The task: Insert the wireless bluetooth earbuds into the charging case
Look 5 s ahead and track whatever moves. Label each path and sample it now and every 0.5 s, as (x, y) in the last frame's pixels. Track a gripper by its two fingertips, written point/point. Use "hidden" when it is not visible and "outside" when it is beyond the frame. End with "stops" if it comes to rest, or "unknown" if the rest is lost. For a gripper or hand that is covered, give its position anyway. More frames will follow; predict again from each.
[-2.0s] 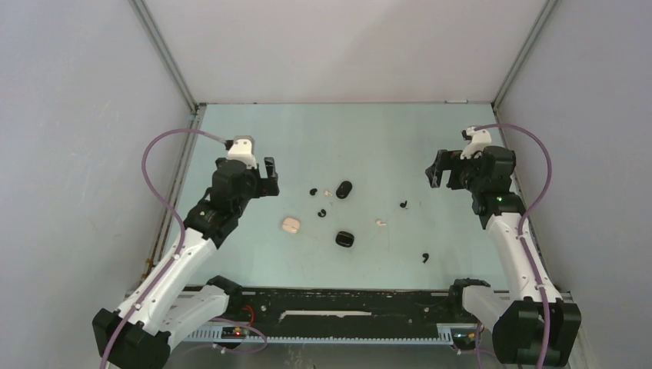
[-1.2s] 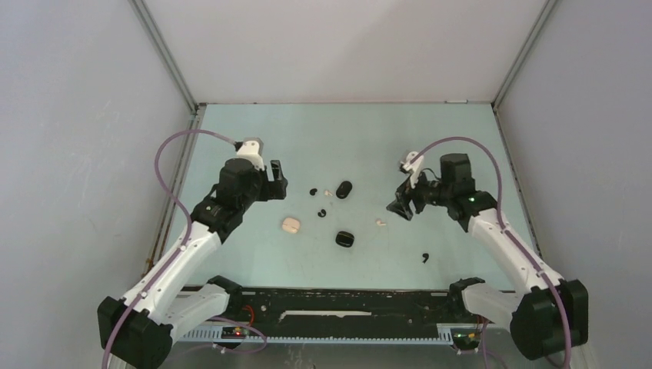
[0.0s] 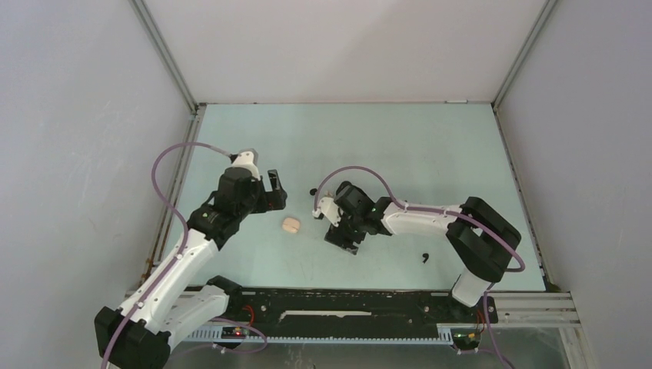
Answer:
black charging case: (344, 239) (344, 239) (344, 228) (346, 225) (348, 224) (349, 224) (356, 235) (360, 239) stops
robot's left gripper: (258, 197)/(285, 195) (276, 201)/(299, 198) (317, 214)/(327, 210) (336, 226)/(342, 222) (345, 228)/(349, 226) (349, 227)/(351, 226) (353, 242)/(354, 247) (358, 240)/(359, 246) stops
robot's right gripper: (344, 247)/(352, 225) (346, 245)/(349, 232) (346, 230)/(349, 217) (347, 232)/(350, 219) (348, 232)/(350, 219) (352, 235)/(357, 209) (366, 235)/(365, 218) (362, 248)/(360, 238) (365, 243)/(364, 236) stops

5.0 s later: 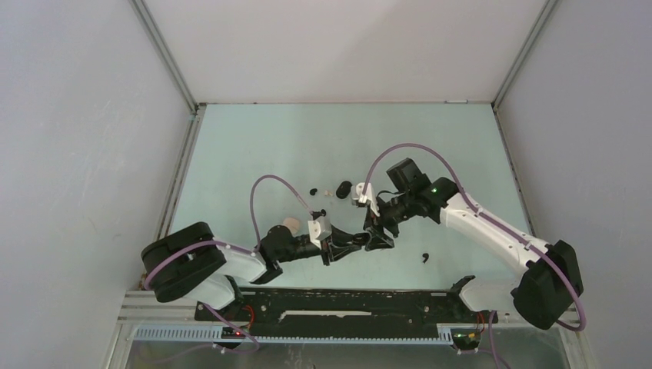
black earbud: (425, 257) (425, 257) (425, 257) (425, 257) (425, 257) (425, 257) (425, 257) (428, 259) (428, 250) (405, 196) (389, 188)
robot's left gripper: (360, 241)/(361, 246) (362, 243)/(363, 248) (362, 244)/(363, 249) (362, 243)/(363, 247) (361, 240)/(362, 244) (360, 240)/(361, 245) (359, 241)/(361, 246) (359, 241)/(360, 246) (359, 242)/(360, 246) (360, 240)/(361, 244) (357, 226)/(359, 230)
robot's right gripper: (365, 248)/(364, 230) (368, 227)/(369, 213) (420, 197)/(426, 189) (427, 235)/(433, 229) (421, 248)/(428, 240) (417, 251)/(425, 242) (421, 255)/(427, 246) (426, 257)/(432, 249) (429, 256)/(431, 253) (418, 202)/(419, 198) (394, 171)/(396, 166)

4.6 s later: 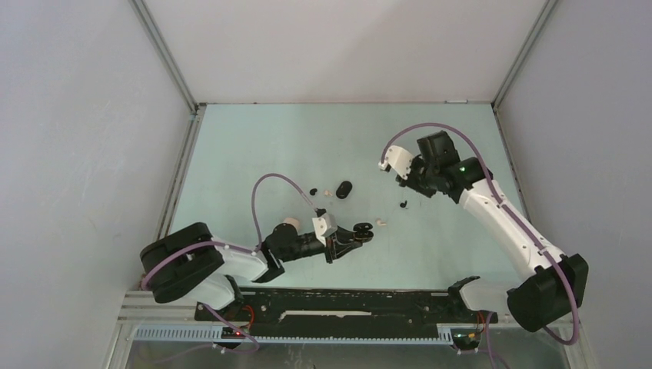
black charging case: (363, 232) (357, 227) (350, 221) stops
black earbud: (399, 181) (385, 190) (371, 200) (359, 207) (354, 210) (351, 212) (351, 214) (351, 216) (350, 217) hidden hidden
robot's left gripper: (361, 238)/(362, 242) (354, 221)/(356, 225) (346, 222)/(348, 226) stops
robot's right gripper: (416, 186)/(417, 182) (381, 185)/(383, 181) (363, 200)/(364, 196) (357, 208)/(358, 203) (353, 213)/(353, 208) (354, 216)/(354, 212) (353, 217)/(353, 213) (354, 219)/(354, 215) (354, 222)/(354, 213) (356, 222)/(358, 197) (398, 186)/(408, 169)

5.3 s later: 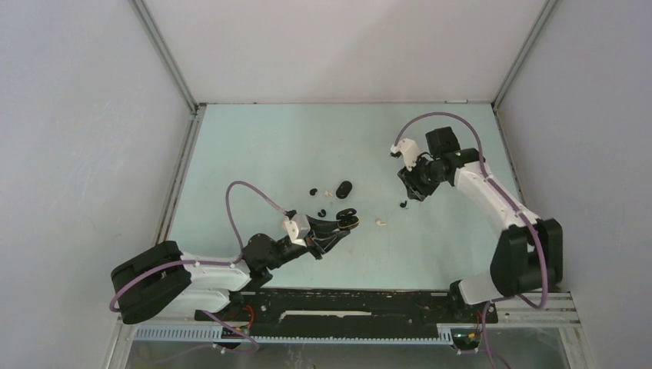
black earbud: (403, 204) (403, 204) (403, 204) (403, 204) hidden hidden (400, 205) (400, 206) (396, 199) (391, 178) hidden
robot's right gripper: (409, 196)/(415, 189) (401, 197)/(408, 188) (404, 197)/(410, 189) (405, 209)/(410, 201) (402, 211)/(407, 203) (401, 209)/(405, 201) (401, 205)/(404, 200) (400, 207)/(402, 202) (399, 207)/(400, 204) (401, 183)/(403, 179) (381, 181)/(383, 177)

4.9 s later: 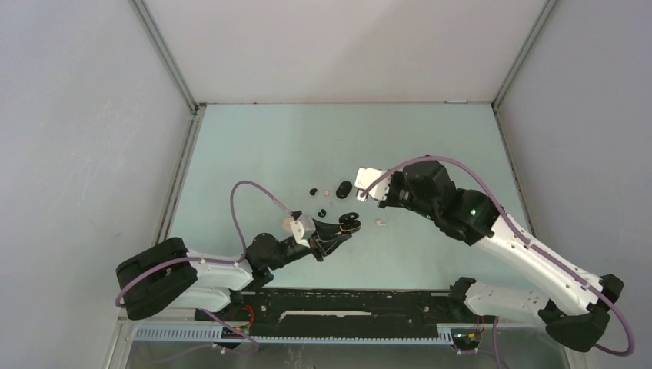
robot's right gripper: (385, 180)/(386, 176) (361, 194)/(362, 190) (344, 210)/(344, 206) (339, 213)/(339, 209) (339, 214)/(339, 210) (339, 213)/(339, 210) (339, 214)/(339, 210) (337, 214)/(337, 210) (338, 217)/(338, 211) (341, 223)/(341, 201) (345, 236)/(340, 202)

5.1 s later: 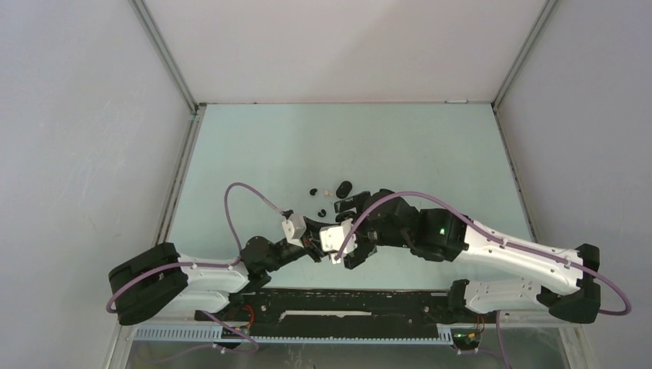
black charging case: (345, 221) (353, 227) (363, 234) (372, 239) (373, 237) (378, 243) (371, 229) (378, 241) (378, 222) (381, 203) (380, 205)
robot's left gripper: (347, 228)/(349, 232) (349, 231)/(351, 235) (361, 240)/(362, 245) (369, 246)/(370, 250) (371, 242)/(372, 246) (375, 249)/(376, 253) (369, 235)/(371, 239) (378, 246)/(380, 250) (375, 228)/(377, 231) (383, 207)/(386, 207) (368, 212)/(379, 213)
robot's right gripper: (347, 238)/(341, 203) (379, 221)/(381, 186) (390, 248)/(388, 223) (375, 254)/(372, 230) (390, 244)/(392, 214) (383, 254)/(383, 224) (390, 260)/(388, 231) (379, 262)/(378, 233) (390, 235)/(400, 206) (402, 209)/(423, 188) (405, 207)/(426, 186)

